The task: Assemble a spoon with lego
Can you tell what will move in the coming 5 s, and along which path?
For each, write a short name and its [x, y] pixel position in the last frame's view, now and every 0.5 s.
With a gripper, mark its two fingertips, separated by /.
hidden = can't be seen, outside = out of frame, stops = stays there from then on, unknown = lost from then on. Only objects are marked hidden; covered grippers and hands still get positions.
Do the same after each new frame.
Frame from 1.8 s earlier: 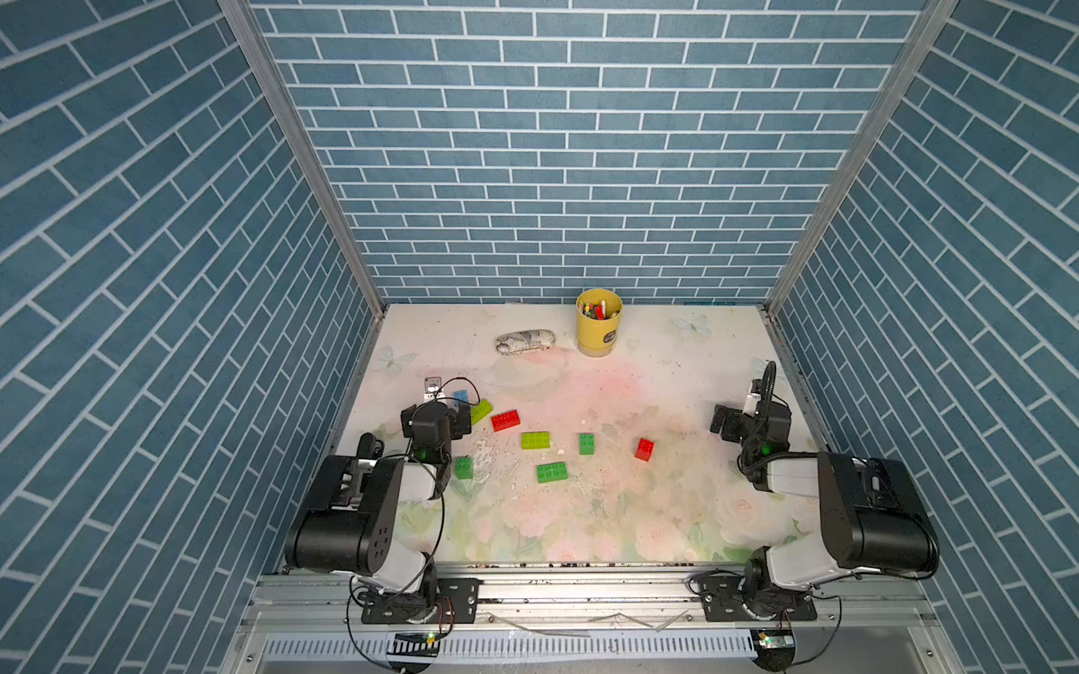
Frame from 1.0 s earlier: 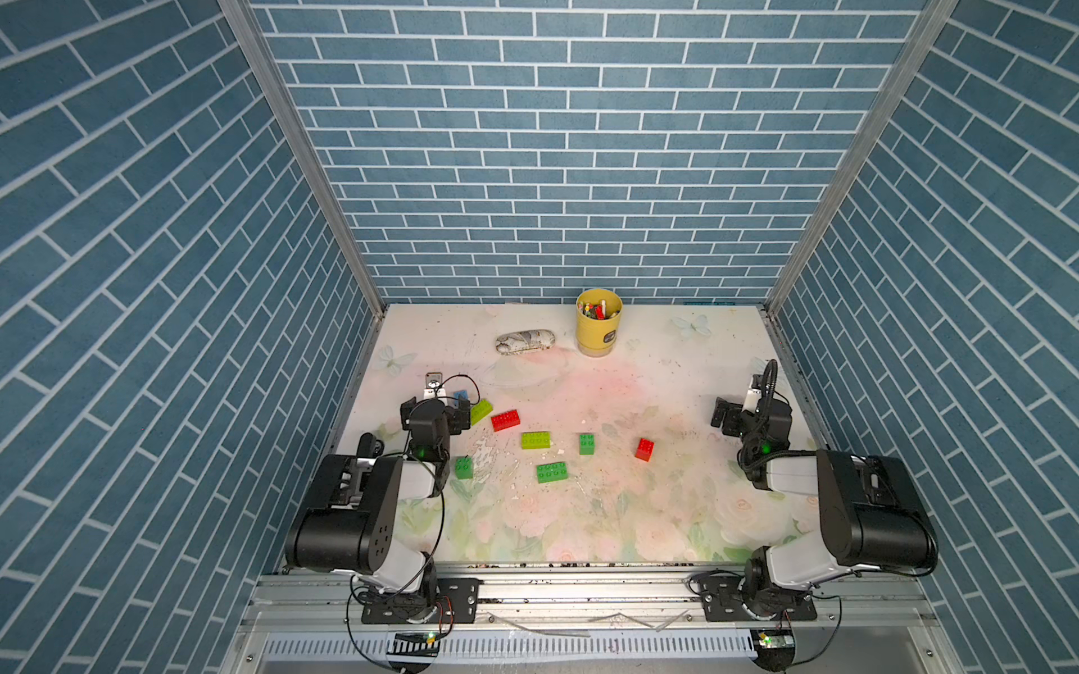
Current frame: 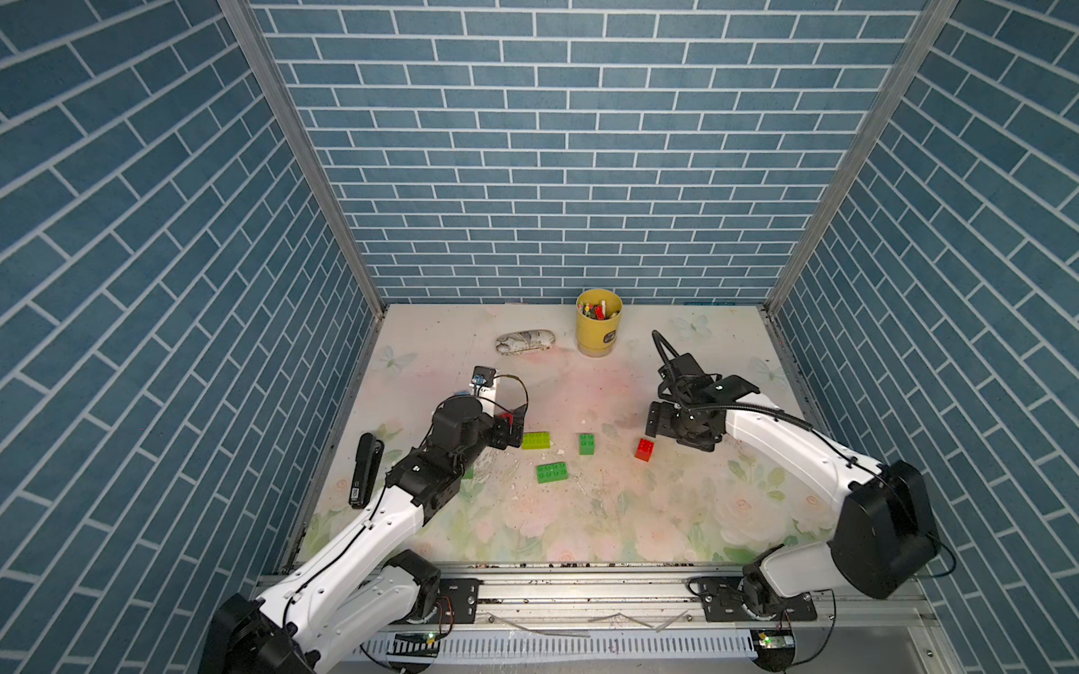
small red square brick: [644, 448] [644, 448] [642, 448] [629, 435] [616, 424] [609, 421] [609, 421] hidden hidden hidden [609, 421]
small green square brick: [587, 443] [587, 443] [587, 443] [587, 443] [587, 443] [587, 443] [587, 443] [587, 443] [587, 443] [592, 435] [614, 403]
robot's left gripper: [482, 396]/[525, 407] [489, 405]/[531, 417] [490, 408]/[532, 420] [489, 408]/[531, 420] [485, 409]/[528, 421] [483, 412]/[526, 424] [479, 413]/[523, 425] [476, 424]/[519, 434] [477, 424]/[520, 434] [491, 428]/[531, 444] [513, 428]/[549, 450]
robot's right gripper: [651, 428]/[690, 439] [637, 444]/[663, 451] [636, 445]/[650, 448] [617, 422]/[630, 422] [610, 420]/[623, 420] [601, 417]/[614, 417] [599, 417]/[620, 416] [578, 434]/[600, 432] [578, 440]/[593, 439] [583, 430]/[597, 430] [609, 397]/[623, 398]

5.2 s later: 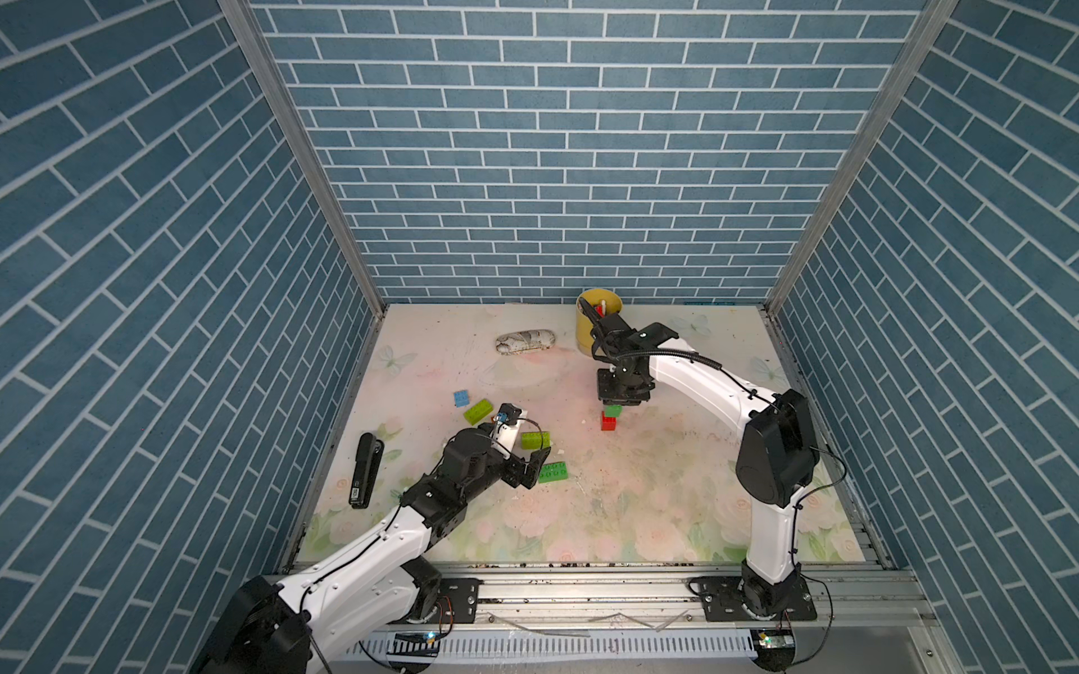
robot's left gripper: [514, 428]/[549, 450] [514, 428]/[549, 450] [513, 427]/[549, 449] [511, 427]/[547, 448] [508, 428]/[545, 449] [506, 427]/[544, 448] [504, 427]/[542, 447] [502, 426]/[540, 446] [467, 411]/[510, 420] [403, 428]/[448, 413] [403, 436]/[447, 419]
robot's right gripper: [607, 401]/[620, 402] [607, 404]/[620, 404] [605, 406]/[618, 407] [605, 407]/[617, 407] [601, 410]/[624, 410] [605, 407]/[623, 407] [604, 410]/[616, 408] [599, 411]/[618, 409] [592, 421]/[622, 418] [538, 457]/[571, 450] [532, 467]/[566, 459]

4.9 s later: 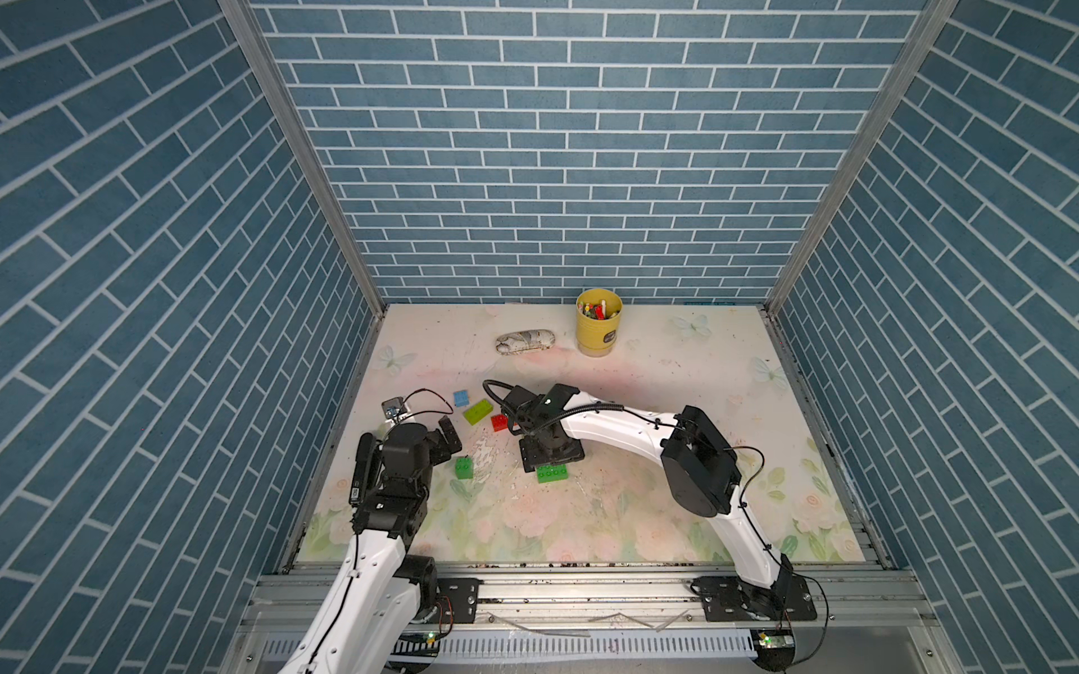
long green brick: [551, 472] [551, 473] [556, 473] [591, 432] [616, 406] stops
robot's left gripper: [402, 435]/[446, 419] [405, 437]/[448, 421] [407, 437]/[450, 421] [463, 416]/[502, 419] [509, 421]/[542, 440] [511, 423]/[544, 444] [510, 423]/[543, 444] [508, 422]/[542, 443] stops
robot's right gripper: [532, 466]/[567, 458] [533, 473]/[566, 465] [537, 474]/[564, 468] [578, 413]/[607, 413] [603, 404]/[631, 403] [599, 401]/[626, 400] [598, 404]/[624, 401] [597, 402]/[623, 399] [597, 403]/[623, 400] [595, 403]/[628, 399] [582, 388]/[621, 382]

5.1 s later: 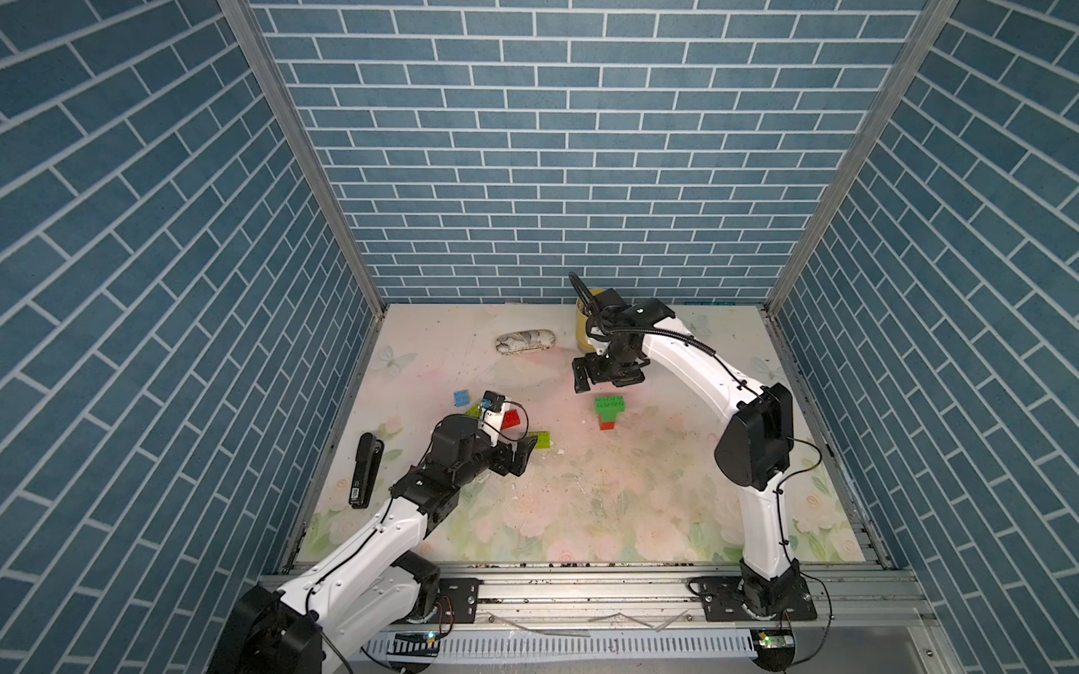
long lime brick: [534, 440] [534, 440] [534, 440] [534, 440] [534, 440] [534, 440] [534, 440] [534, 440] [534, 440] [534, 440] [562, 389]
robot's left gripper: [500, 422]/[536, 439] [500, 423]/[536, 439] [500, 424]/[536, 440] [500, 425]/[536, 441] [500, 426]/[536, 442] [463, 410]/[501, 412] [421, 424]/[459, 409] [421, 433]/[458, 415] [422, 433]/[459, 415] [422, 433]/[459, 416] [434, 431]/[469, 416]
robot's right gripper: [578, 389]/[616, 384] [576, 396]/[613, 389] [577, 399]/[614, 392] [578, 400]/[615, 394] [580, 403]/[617, 397] [581, 391]/[616, 372] [539, 441]/[545, 411] [526, 451]/[526, 426] [526, 450]/[527, 434] [527, 448]/[527, 436] [544, 402]/[545, 389]

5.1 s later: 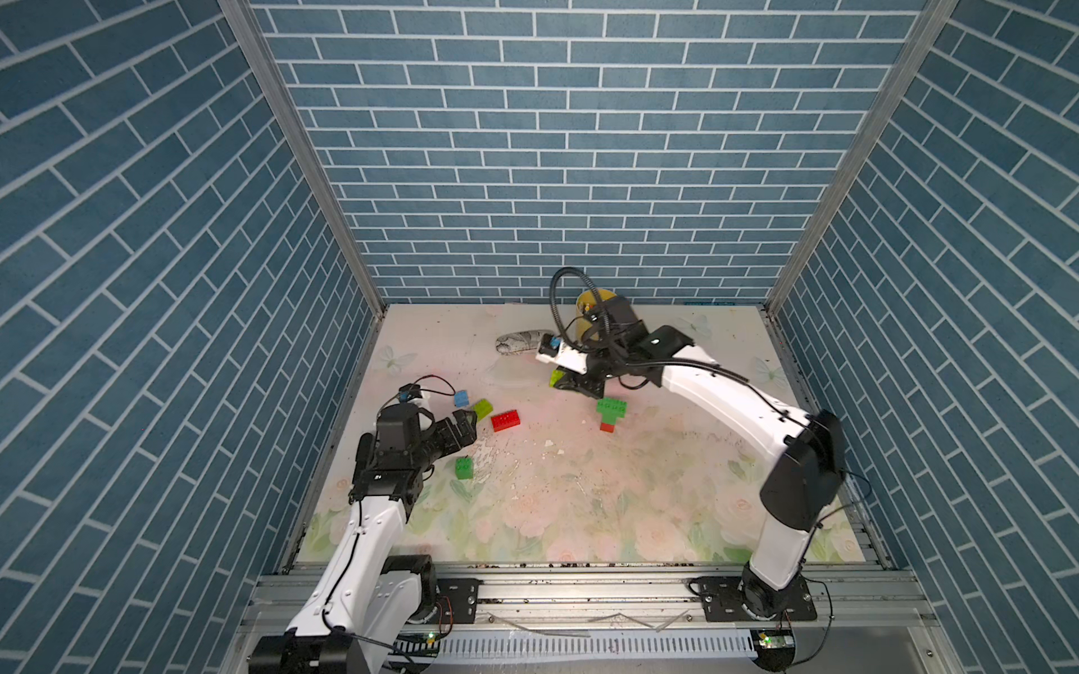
long lime brick: [566, 381] [616, 401] stops
long red brick: [506, 420] [506, 420] hidden hidden hidden hidden hidden hidden hidden [531, 416] [531, 416]
robot's left gripper: [441, 429]/[476, 415] [523, 422]/[556, 420] [539, 416]/[571, 419] [548, 415]/[580, 424] [548, 415]/[580, 424] [545, 417]/[578, 427] [540, 419]/[574, 429] [503, 412]/[542, 412] [490, 426]/[529, 422] [515, 404]/[551, 401] [428, 410]/[468, 396]
robot's right gripper: [556, 387]/[559, 373] [610, 407]/[614, 395] [613, 403]/[616, 391] [613, 404]/[616, 392] [611, 407]/[615, 395] [611, 407]/[614, 396] [612, 417]/[619, 393] [615, 408]/[626, 376] [620, 401]/[632, 367] [616, 394]/[629, 360] [534, 383]/[554, 357]

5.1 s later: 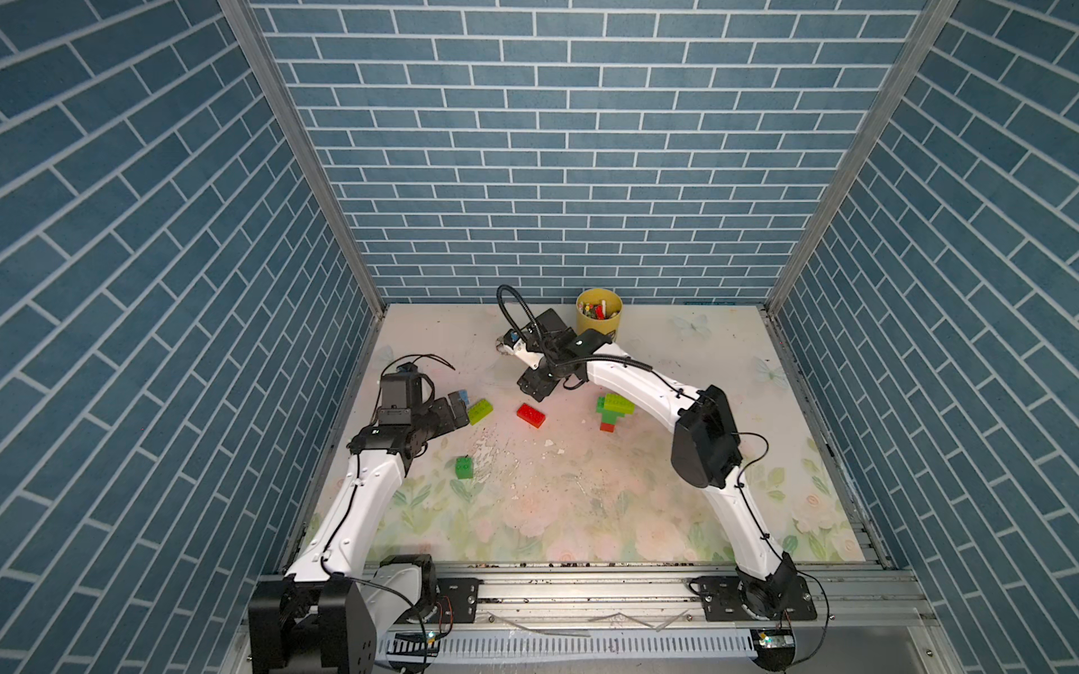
long red brick: [531, 416] [531, 416] [531, 416] [531, 415] [540, 396] [575, 381] [624, 398] stops
robot's left gripper: [424, 420]/[464, 405] [427, 425]/[467, 410] [430, 427]/[469, 411] [430, 426]/[469, 410] [432, 426]/[470, 410] [455, 420]/[492, 408] [538, 413]/[572, 420] [551, 403]/[583, 416] stops
robot's right gripper: [524, 389]/[542, 364] [522, 411]/[536, 393] [517, 418]/[529, 401] [520, 419]/[530, 406] [522, 417]/[529, 408] [595, 352]/[600, 339] [619, 401]/[621, 389] stops

